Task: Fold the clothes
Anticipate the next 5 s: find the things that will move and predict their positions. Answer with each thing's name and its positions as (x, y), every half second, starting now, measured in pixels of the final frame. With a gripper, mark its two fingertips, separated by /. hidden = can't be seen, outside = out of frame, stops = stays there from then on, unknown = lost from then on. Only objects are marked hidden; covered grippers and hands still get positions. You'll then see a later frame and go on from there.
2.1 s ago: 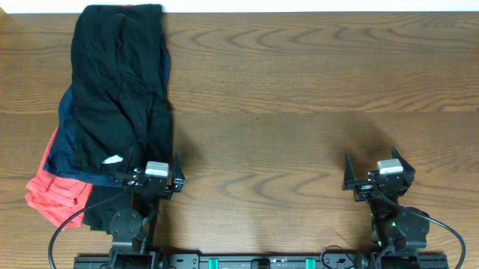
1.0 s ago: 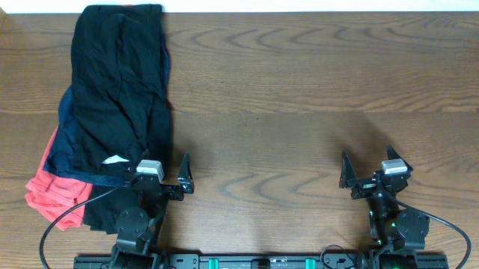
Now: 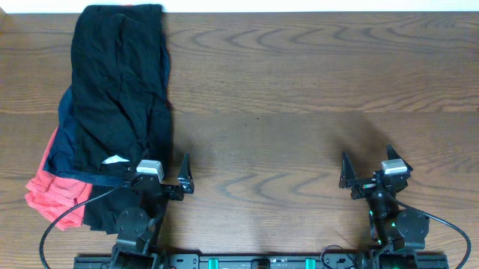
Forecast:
black shorts: (121, 90) (121, 90) (121, 90) (121, 90) (121, 90) (121, 90) (121, 90) (121, 90) (127, 88) (163, 90) (218, 101)
robot's left gripper: (149, 150)/(187, 154) (149, 150)/(187, 154) (148, 150)/(186, 153) (145, 137)/(185, 140) (148, 100)/(190, 103) (152, 84)/(192, 85) (130, 102)/(159, 96) (135, 110)/(155, 106) (149, 106)/(149, 105) (228, 80)/(229, 80) (284, 90)/(285, 90)
robot's right gripper: (345, 152)/(386, 146) (345, 152)/(386, 146) (350, 147)/(392, 142) (347, 143)/(391, 135) (341, 97)/(381, 85) (324, 73)/(354, 67) (324, 73)/(351, 68) (326, 77)/(351, 73) (327, 78)/(352, 75) (329, 78)/(352, 75) (356, 73)/(380, 75)

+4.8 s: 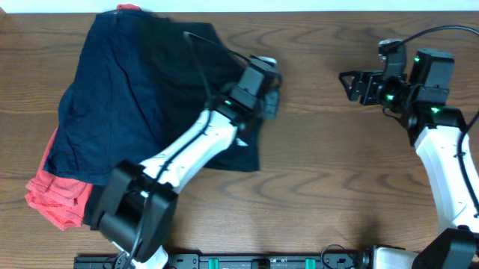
black shorts: (204, 97) (239, 107) (239, 107) (239, 107) (240, 107) (267, 106) (287, 109) (290, 110) stops
robot's left gripper: (271, 93)/(271, 93) (277, 71)/(301, 77) (166, 49)/(207, 44) (139, 74)/(178, 64) (144, 79)/(182, 69) (146, 75)/(183, 66) (150, 78)/(186, 69) (146, 73)/(183, 64) (129, 77)/(167, 66) stops
robot's right gripper: (344, 74)/(367, 75) (356, 77)/(381, 80) (295, 101)/(321, 91) (251, 132)/(268, 119) (267, 115)/(270, 114) (369, 82)/(369, 82) (395, 101)/(398, 102) (312, 52)/(343, 38) (247, 93)/(266, 73) (251, 95)/(257, 88) (266, 79)/(266, 79)

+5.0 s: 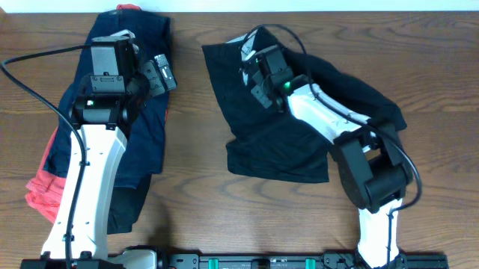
black shorts: (293, 109) (302, 100) (313, 105) (318, 107) (323, 108) (331, 109) (339, 111) stops
robot's right gripper: (266, 79)/(266, 79) (367, 26)/(367, 26) (378, 39)/(409, 40) (366, 71)/(394, 73) (369, 89)/(385, 92) (397, 90)/(397, 90) (419, 86)/(441, 95) (402, 101)/(422, 110) (414, 123)/(433, 132) (421, 136)/(436, 144) (425, 142)/(441, 150)

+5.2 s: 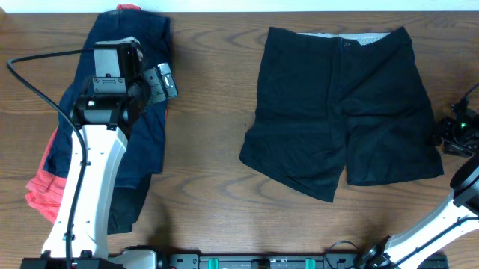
black shorts: (341, 111) (341, 111) (347, 114) (370, 125) (370, 125) (370, 125) (370, 125) (370, 123) (356, 118) (334, 118) (312, 124)
robot's left gripper: (131, 85)/(169, 75) (131, 84)/(169, 75) (133, 86)/(171, 77) (133, 86)/(171, 77) (133, 81)/(171, 74) (132, 76)/(171, 77) (131, 73)/(171, 77) (131, 72)/(171, 77) (131, 72)/(171, 77) (135, 72)/(174, 77) (156, 85)/(189, 90)
robot's right gripper: (430, 144)/(446, 151) (429, 150)/(436, 153) (458, 155)/(458, 155) outside (413, 57)/(440, 66) (338, 54)/(365, 56) (354, 72)/(381, 78) (344, 77)/(370, 84) (327, 76)/(354, 74) (266, 91)/(292, 79) (260, 66)/(289, 60)

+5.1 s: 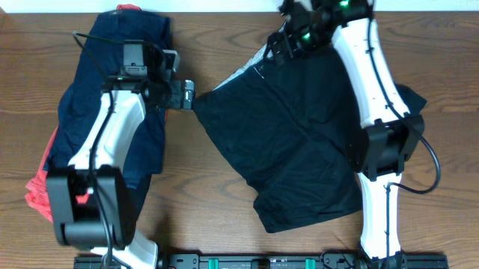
black shorts: (308, 125) (308, 125) (308, 125) (308, 125) (308, 125) (311, 115) (323, 97) stops
robot's left gripper: (162, 90)/(194, 94) (190, 99)/(221, 106) (182, 102)/(213, 106) (157, 96)/(191, 94) (150, 96)/(184, 93) (149, 96)/(184, 93) (149, 95)/(184, 93) (162, 85)/(196, 85) (193, 71)/(223, 76) (199, 68)/(227, 67) (205, 72)/(229, 66)
robot's right gripper: (266, 58)/(295, 53) (282, 57)/(310, 54) (302, 60)/(325, 58) (283, 112)/(312, 107) (287, 127)/(315, 120) (292, 107)/(323, 99) (310, 79)/(338, 64) (300, 84)/(329, 69) (307, 74)/(340, 58) (306, 75)/(337, 61) (307, 77)/(336, 66)

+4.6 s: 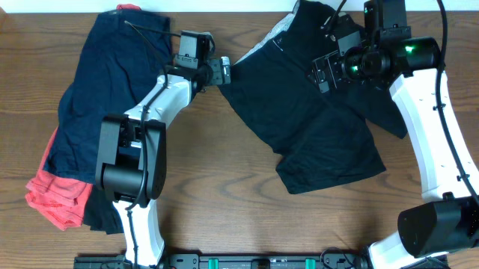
black shorts: (326, 96) (326, 96) (326, 96) (326, 96) (301, 103) (269, 112) (267, 113) (266, 113) (266, 111) (266, 108) (254, 92)
robot's left gripper: (201, 69)/(229, 67) (206, 73)/(229, 66) (208, 78)/(230, 69) (221, 76)/(223, 75) (191, 85)/(192, 84) (164, 103)/(164, 102) (158, 108)/(159, 107) (158, 106)/(159, 105) (158, 106)/(159, 106) (157, 107)/(158, 106) (150, 111)/(151, 111)
robot's right gripper: (307, 75)/(337, 62) (304, 77)/(333, 67) (297, 79)/(326, 67) (298, 79)/(325, 68) (311, 80)/(337, 79) (308, 120)/(330, 122) (277, 166)/(300, 163) (269, 216)/(292, 206) (279, 226)/(298, 221) (295, 207)/(295, 207) (345, 137)/(345, 137)

